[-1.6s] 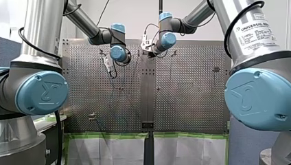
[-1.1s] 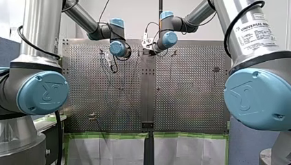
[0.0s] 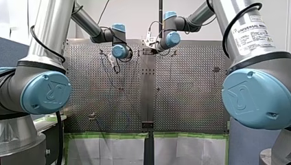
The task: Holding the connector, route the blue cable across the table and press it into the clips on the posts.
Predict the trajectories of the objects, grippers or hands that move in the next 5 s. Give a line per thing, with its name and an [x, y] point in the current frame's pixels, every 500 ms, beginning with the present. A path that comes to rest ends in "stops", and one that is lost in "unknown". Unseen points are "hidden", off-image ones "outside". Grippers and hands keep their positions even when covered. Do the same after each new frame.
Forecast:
robot's left gripper: [131, 53] [131, 55] [131, 57] [129, 58] [128, 57] [130, 54] [134, 45] [138, 43] [147, 46] [147, 49] [149, 50]
robot's right gripper: [152, 51] [156, 53] [160, 54] [161, 54] [162, 52] [164, 50] stops

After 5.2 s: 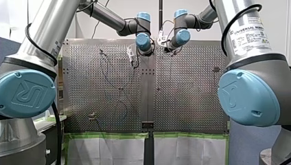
blue cable with connector: [121, 86] [121, 86] [121, 86] [121, 86] [121, 86] [122, 87] [122, 89] [123, 90] stops
robot's left gripper: [149, 51] [152, 49] [151, 52] [150, 52] [149, 53] [148, 59] [148, 66] [148, 73] [146, 82] [146, 88] [150, 90]
robot's right gripper: [166, 49] [166, 49] [166, 49] [166, 49] [166, 50] [166, 57] [167, 67] [169, 74] [170, 78] [172, 83] [173, 88]

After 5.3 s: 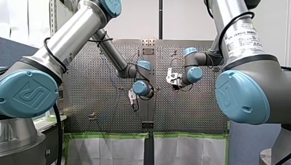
robot's left gripper: [152, 92] [153, 92] [152, 90] [151, 86] [151, 84] [151, 86] [156, 87] [164, 88] [173, 89] [169, 86] [172, 89]
robot's right gripper: [174, 87] [177, 89] [179, 90] [182, 87] [184, 85] [187, 85] stops

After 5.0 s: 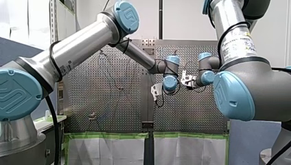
blue cable with connector: [125, 88] [125, 88] [125, 88] [125, 88] [125, 87] [126, 86] [127, 84] [127, 83] [128, 82] stops
robot's left gripper: [172, 89] [174, 88] [175, 91] [173, 91] [172, 87] [172, 78] [171, 59] [168, 62] [169, 63] [169, 58] [167, 56]
robot's right gripper: [188, 87] [187, 87] [188, 87] [188, 87] [188, 83] [187, 71] [184, 69] [187, 61] [187, 49] stops

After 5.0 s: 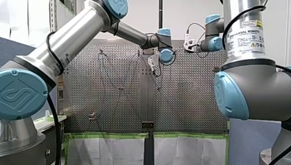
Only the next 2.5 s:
robot's left gripper: [167, 56] [166, 58] [165, 58] [169, 61] [170, 64] [173, 56]

